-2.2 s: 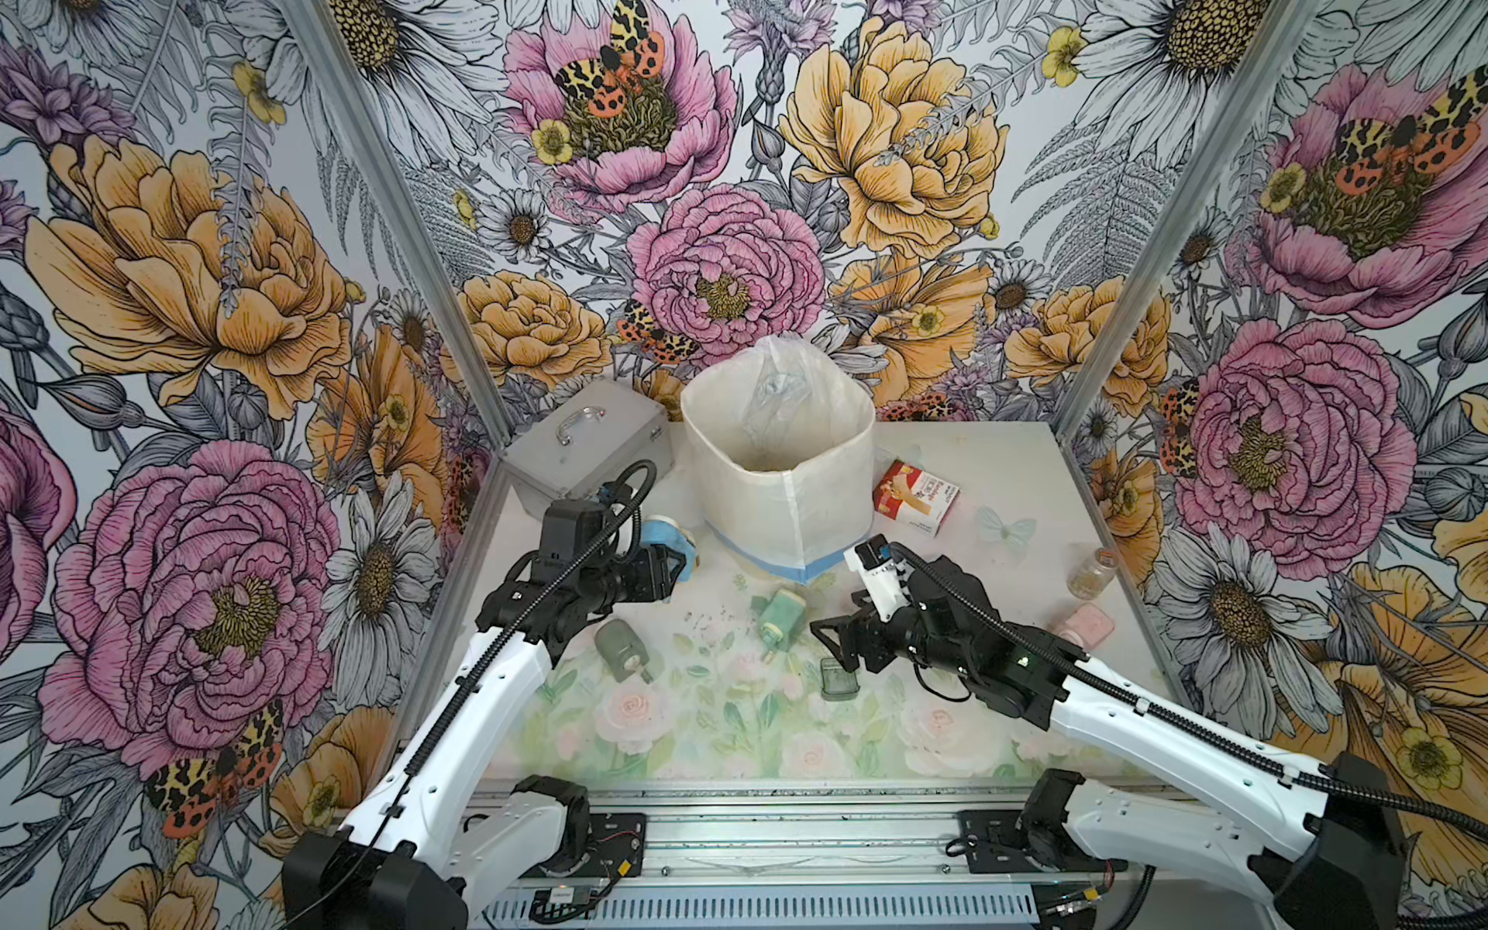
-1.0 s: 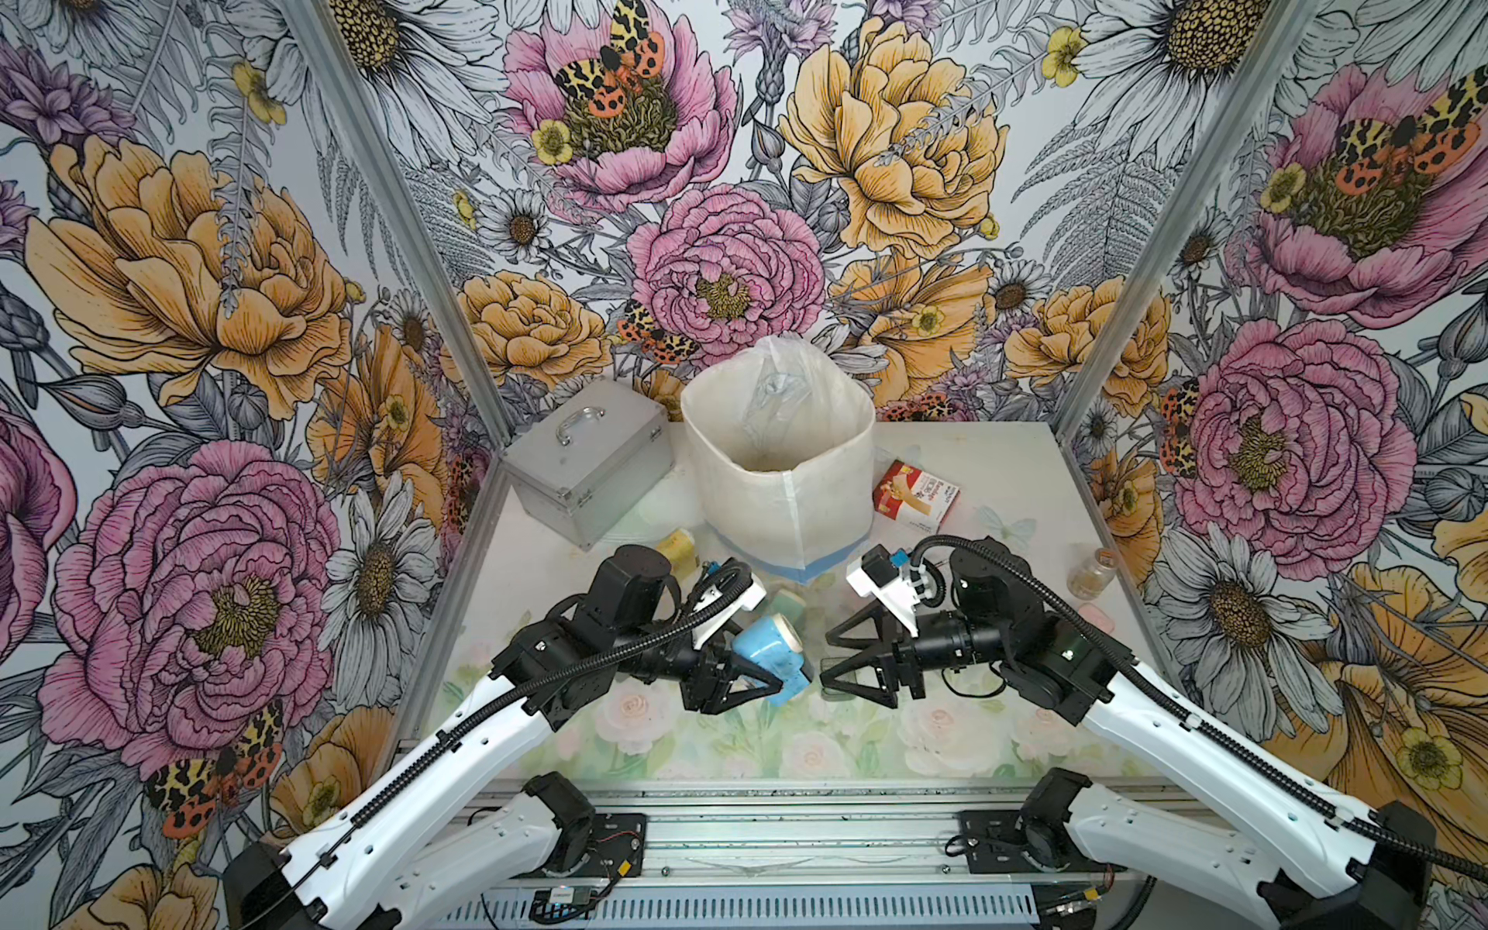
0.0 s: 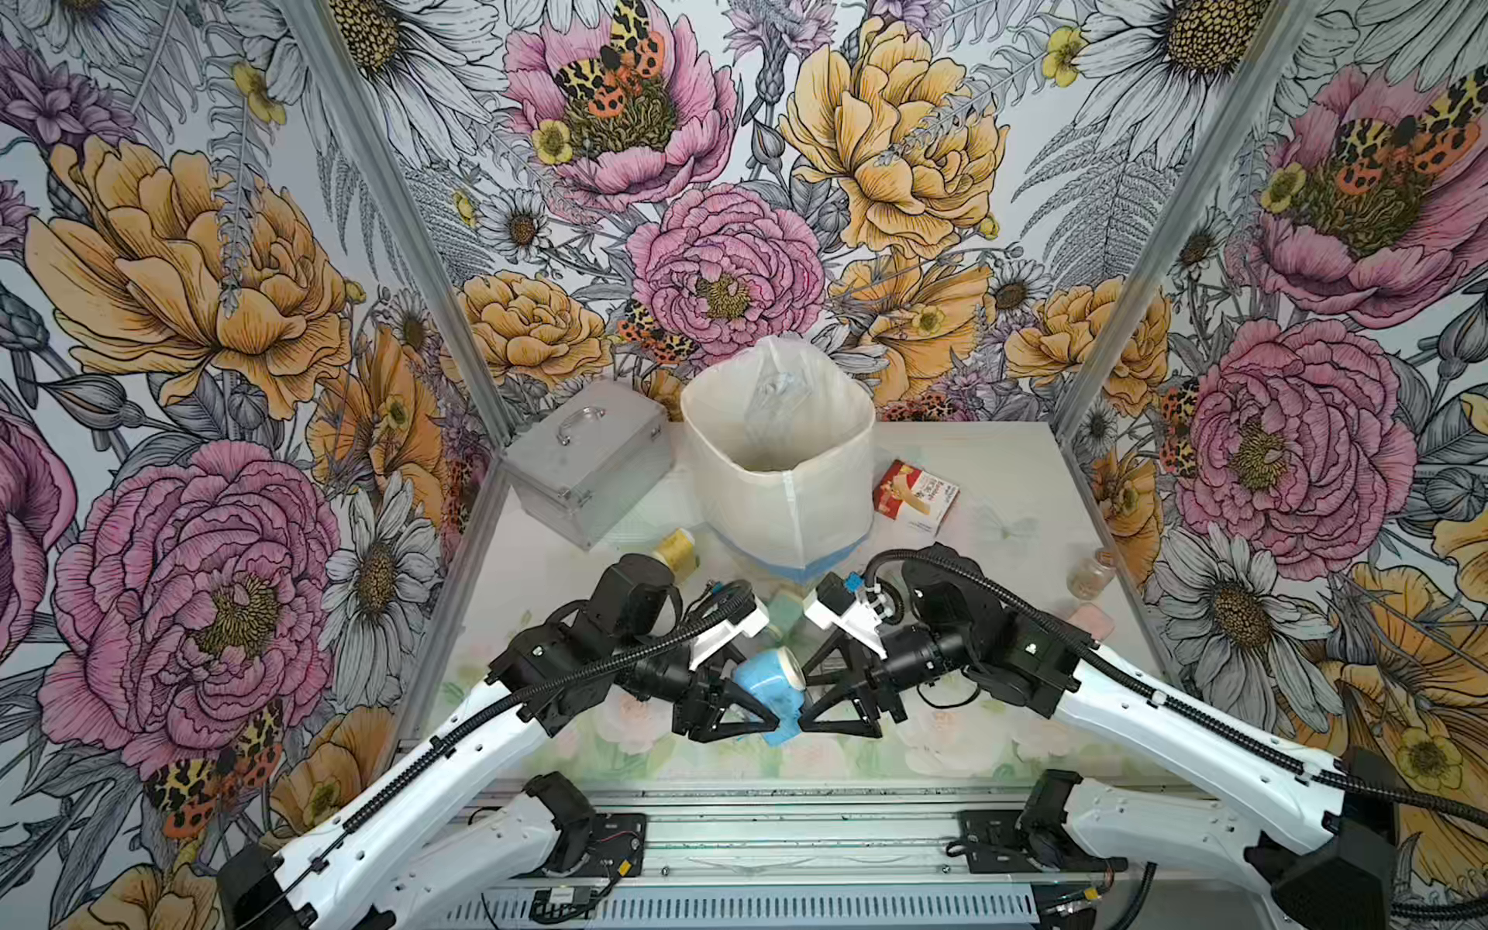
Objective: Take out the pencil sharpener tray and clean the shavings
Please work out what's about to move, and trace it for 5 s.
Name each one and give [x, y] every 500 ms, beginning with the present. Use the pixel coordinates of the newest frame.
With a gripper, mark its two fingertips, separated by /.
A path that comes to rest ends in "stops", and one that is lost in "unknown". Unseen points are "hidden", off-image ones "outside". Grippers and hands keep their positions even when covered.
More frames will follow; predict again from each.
blue pencil sharpener: [767, 693] [767, 695] [767, 697] [765, 697] [765, 697] [762, 694] [756, 688] [751, 681] [732, 646] [712, 616] [693, 585]
translucent blue shavings tray: hidden hidden hidden hidden hidden hidden hidden [807, 665] [811, 625] [795, 575] [778, 524]
robot's left gripper: [769, 691]/[775, 724] [769, 696]/[773, 730] [769, 695]/[773, 730] [769, 694]/[773, 729] [769, 694]/[772, 729] [766, 692]/[769, 729] [762, 687]/[766, 723] [753, 673]/[759, 709] [729, 643]/[743, 674] [686, 600]/[711, 623] [653, 574]/[686, 583]
robot's right gripper: [800, 722]/[797, 682] [799, 719]/[795, 692] [801, 716]/[796, 687] [796, 723]/[790, 691] [798, 723]/[790, 696] [803, 713]/[795, 685] [817, 694]/[809, 667] [821, 670]/[819, 646] [825, 634]/[826, 611] [805, 566]/[810, 548] [779, 496]/[788, 488]

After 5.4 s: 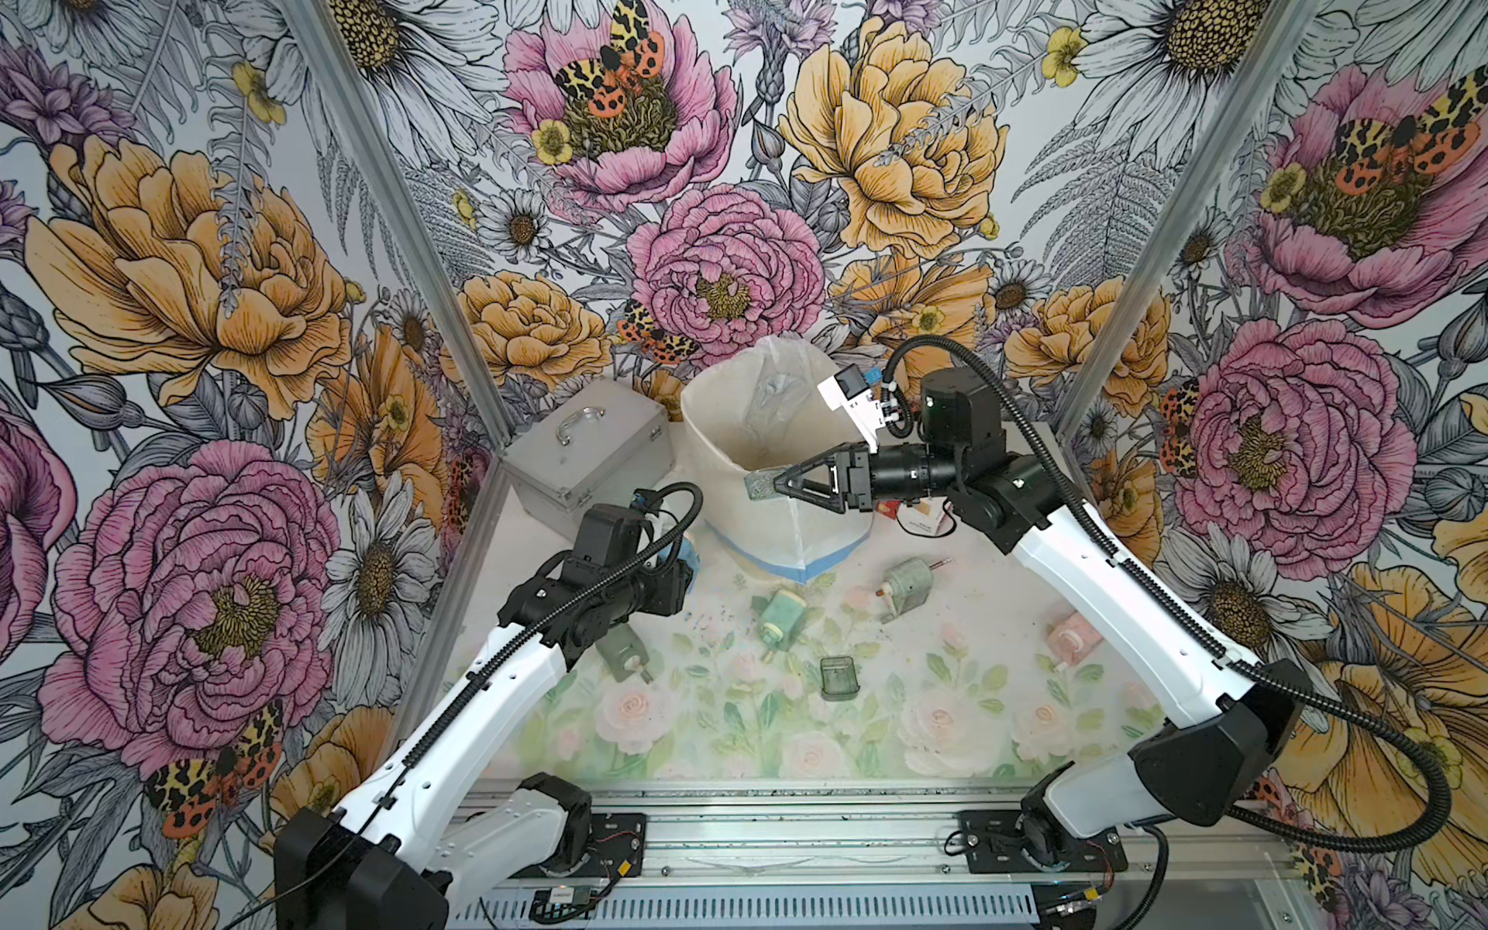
blue pencil sharpener: [677, 560] hidden hidden hidden hidden [691, 611] hidden hidden hidden hidden hidden
translucent blue shavings tray: [765, 484] [759, 457] [752, 430] [749, 407] [748, 392] [752, 385] [764, 388] [773, 408] [782, 415] stops
robot's left gripper: [653, 569]/[690, 575] [647, 571]/[686, 570] [636, 596]/[675, 589] [645, 605]/[685, 597] [651, 627]/[689, 617] [657, 630]/[695, 619] stops
robot's right gripper: [777, 483]/[788, 476] [773, 464]/[784, 459] [757, 417]/[771, 429] [752, 394]/[765, 419] [751, 366]/[757, 402] [750, 379]/[749, 417] [773, 358]/[763, 397] [778, 389]/[770, 427] [787, 403]/[783, 441] stops

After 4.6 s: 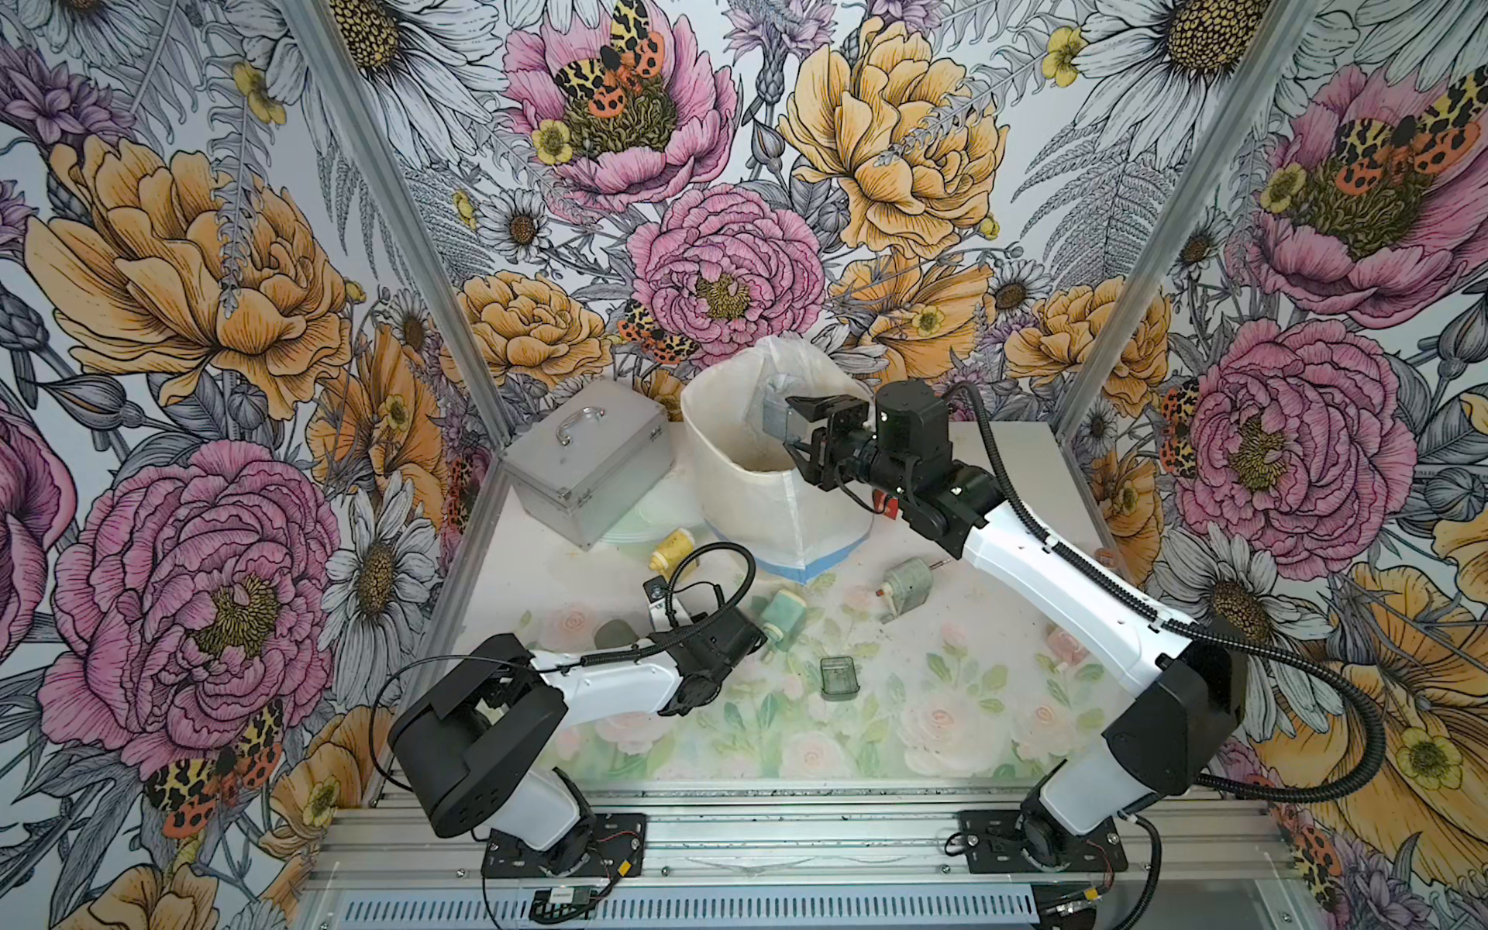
translucent blue shavings tray: [784, 416] [784, 418] [787, 417] [793, 414] [806, 429] [815, 429] [823, 432] [837, 445] [873, 496] [902, 545] [904, 581]
robot's left gripper: [658, 640]/[691, 624] [659, 640]/[692, 623] [651, 644]/[704, 615] [655, 636]/[709, 608] [654, 619]/[710, 593] [637, 596]/[699, 575] [590, 577]/[652, 549] [610, 550]/[674, 536] [622, 531]/[683, 527] [609, 528]/[669, 527] [636, 526]/[686, 535]
robot's right gripper: [790, 399]/[788, 438] [790, 401]/[788, 439] [794, 399]/[792, 438] [795, 388]/[794, 426] [815, 408]/[814, 446] [807, 406]/[813, 441] [810, 412]/[830, 430] [835, 445]/[866, 448] [865, 493]/[896, 484] [891, 544]/[923, 535] [891, 590]/[921, 585]

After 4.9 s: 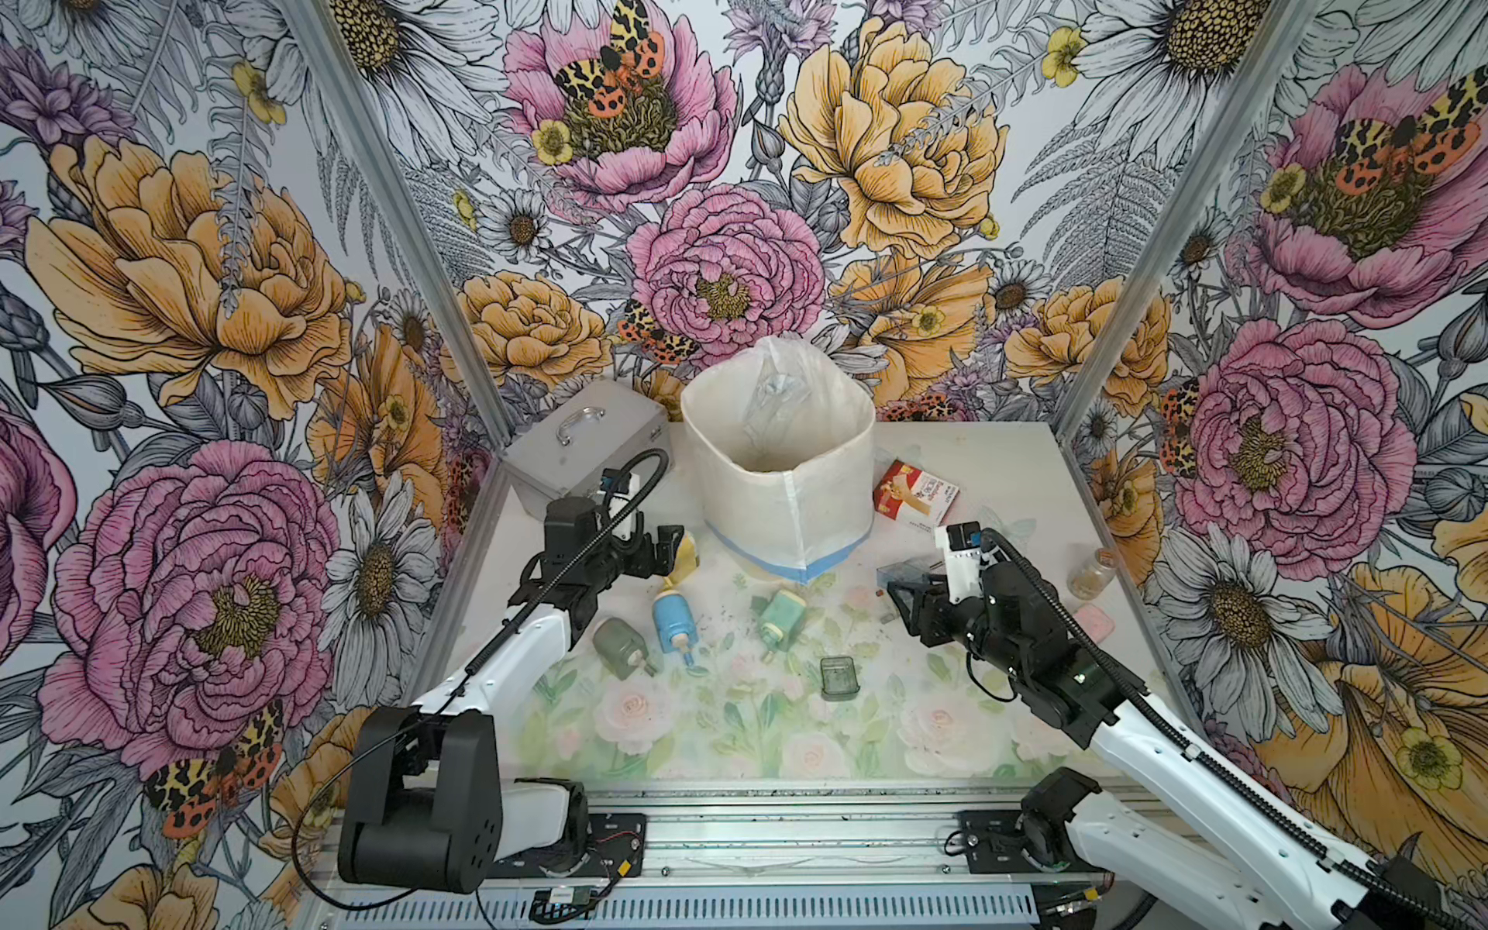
translucent blue shavings tray: [902, 579] [911, 588] [914, 607] [908, 631] [902, 655] [898, 667] [892, 672] [882, 667] [873, 680] [883, 687] [887, 688]
robot's left gripper: [629, 522]/[681, 531] [630, 528]/[679, 536] [639, 523]/[687, 531] [638, 522]/[684, 526] [637, 516]/[682, 532] [643, 543]/[684, 562] stops
robot's right gripper: [890, 585]/[920, 579] [901, 594]/[931, 590] [899, 612]/[931, 607] [873, 660]/[904, 653] [882, 667]/[913, 665] [888, 669]/[919, 670] [872, 664]/[902, 667] [863, 668]/[893, 670] [860, 685]/[890, 686] [871, 692]/[907, 693] [879, 685]/[919, 687]

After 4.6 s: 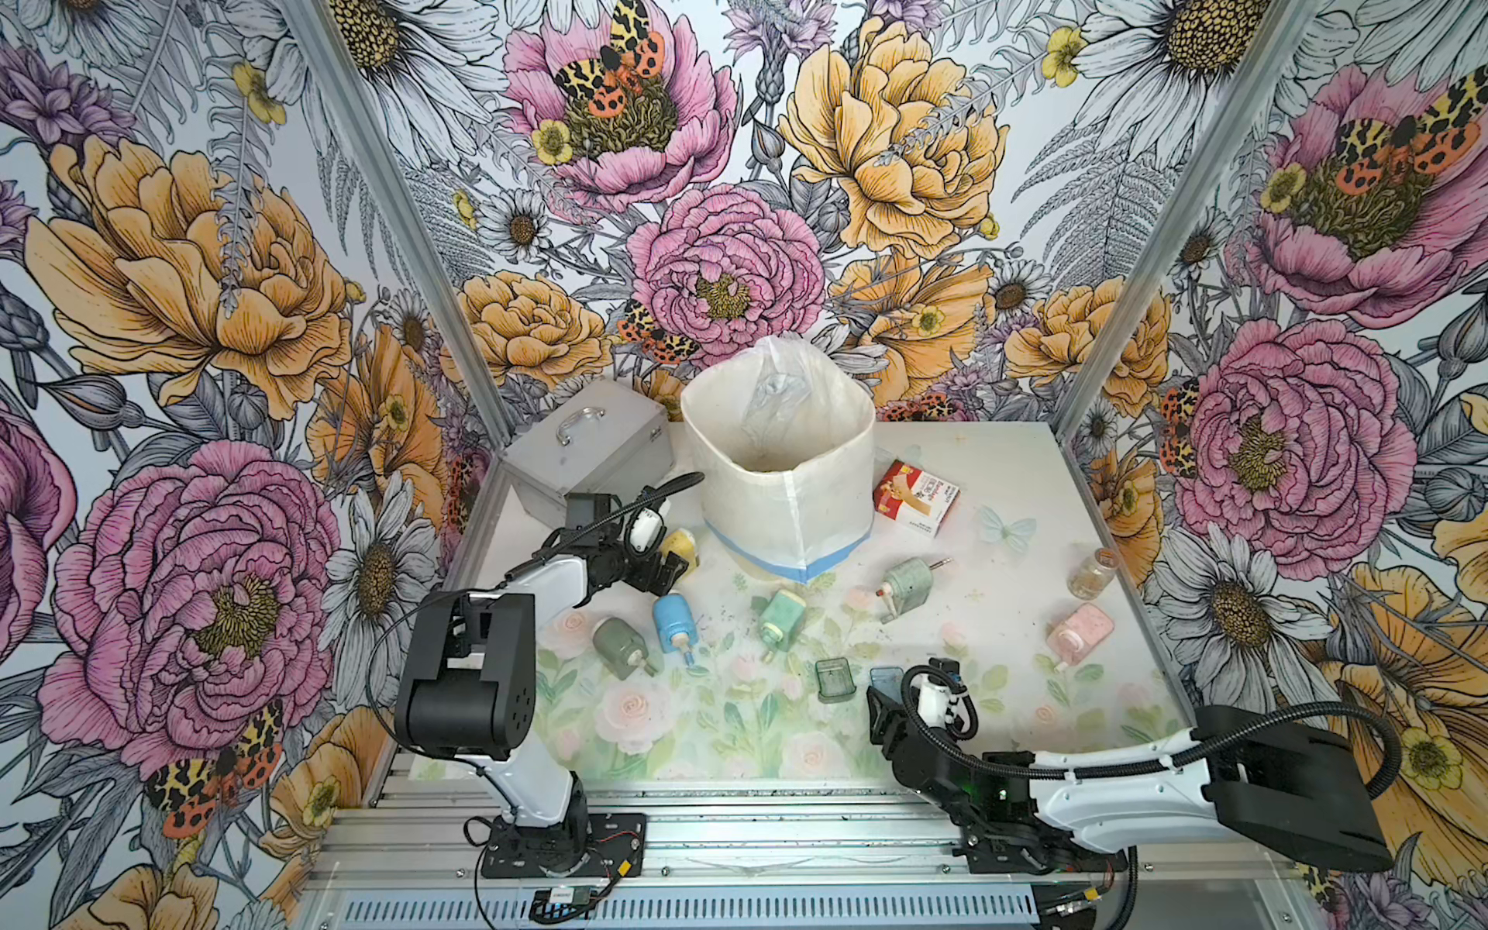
yellow pencil sharpener: [674, 553] [674, 553] [674, 553] [674, 553] [667, 542] [668, 533] [669, 524] [679, 530] [702, 559] [726, 589] [747, 614]
robot's left gripper: [645, 545]/[686, 567] [654, 544]/[690, 565] [662, 555]/[682, 568] [661, 555]/[680, 566] [655, 544]/[677, 553] [648, 518]/[672, 527] [654, 521]/[679, 531] [659, 511]/[684, 520] [686, 550]/[708, 562] [718, 587]/[733, 609] [743, 609]/[751, 635]
robot's right gripper: [870, 691]/[910, 692] [884, 681]/[923, 684] [909, 672]/[947, 675] [913, 667]/[953, 668] [909, 661]/[951, 661] [908, 630]/[955, 629] [880, 563]/[928, 558] [841, 555]/[880, 540] [841, 565]/[869, 546] [822, 592]/[840, 565] [802, 626]/[810, 581]

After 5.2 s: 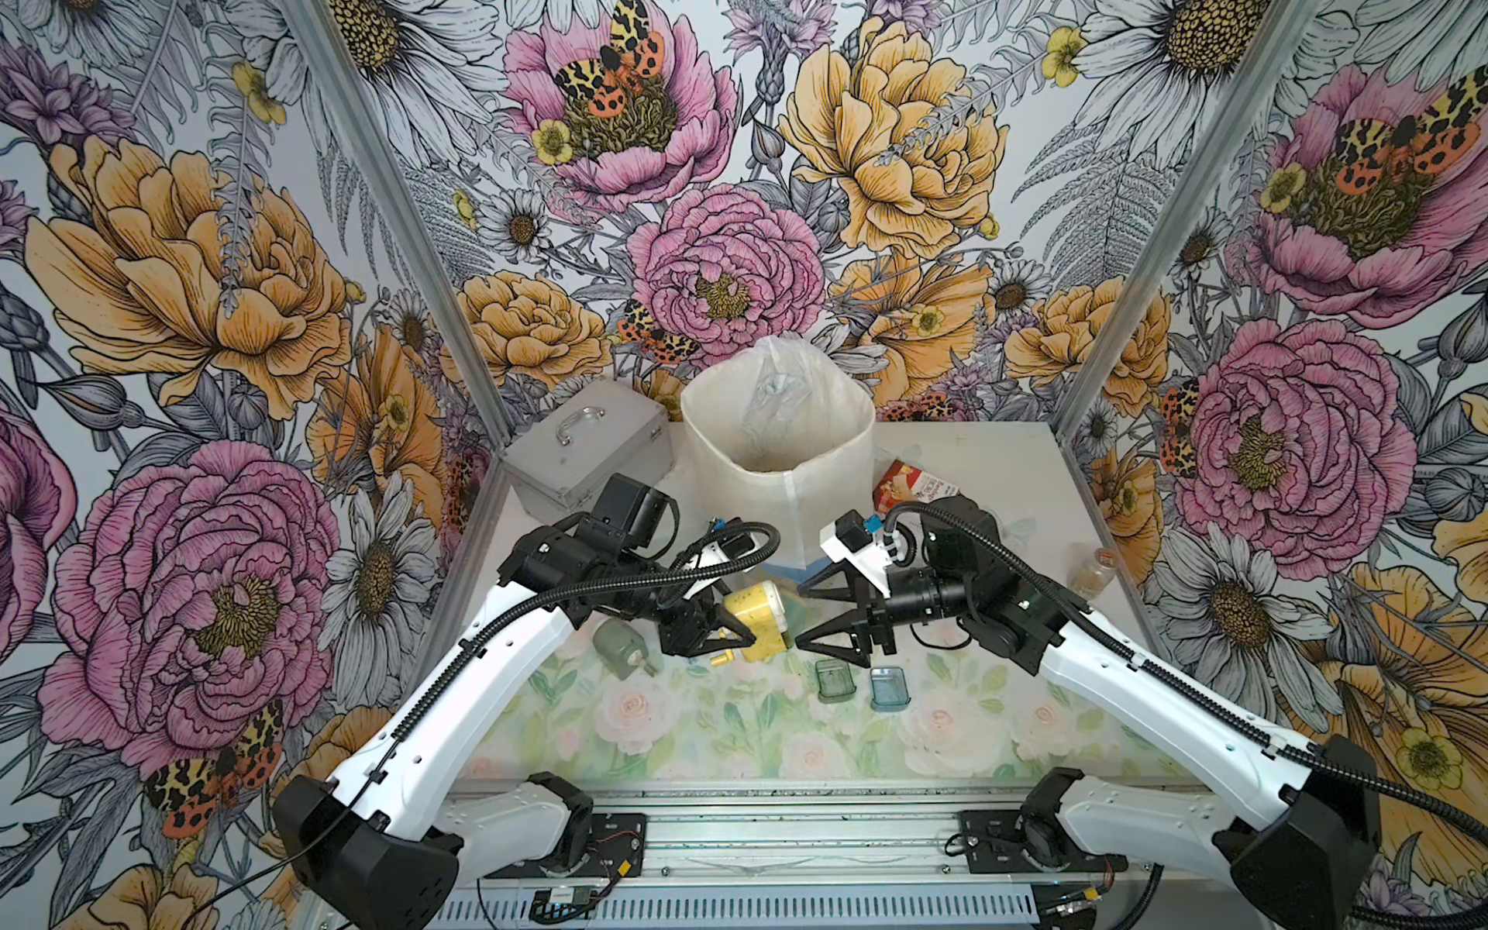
yellow pencil sharpener: [753, 621] [756, 628] [758, 630] [756, 630] [754, 629] [750, 628] [747, 626] [744, 624] [733, 623] [704, 603] [676, 560]
translucent yellow shavings tray: hidden hidden hidden hidden [777, 635] [775, 633] [777, 627] [782, 619] [789, 609] [796, 592] [797, 569]
robot's left gripper: [743, 613]/[751, 641] [748, 618]/[754, 647] [752, 621]/[756, 651] [752, 624]/[756, 653] [748, 623]/[753, 653] [742, 622]/[748, 653] [738, 619]/[745, 650] [735, 617]/[742, 647] [716, 617]/[725, 647] [692, 604]/[705, 632] [658, 554]/[679, 571]
robot's right gripper: [796, 640]/[799, 593] [786, 658]/[780, 613] [784, 655]/[776, 625] [785, 649]/[779, 622] [786, 643]/[781, 616] [785, 638]/[780, 611] [787, 631]/[783, 604] [794, 623]/[789, 596] [809, 601]/[808, 577] [810, 595]/[811, 574] [808, 570]/[811, 548]

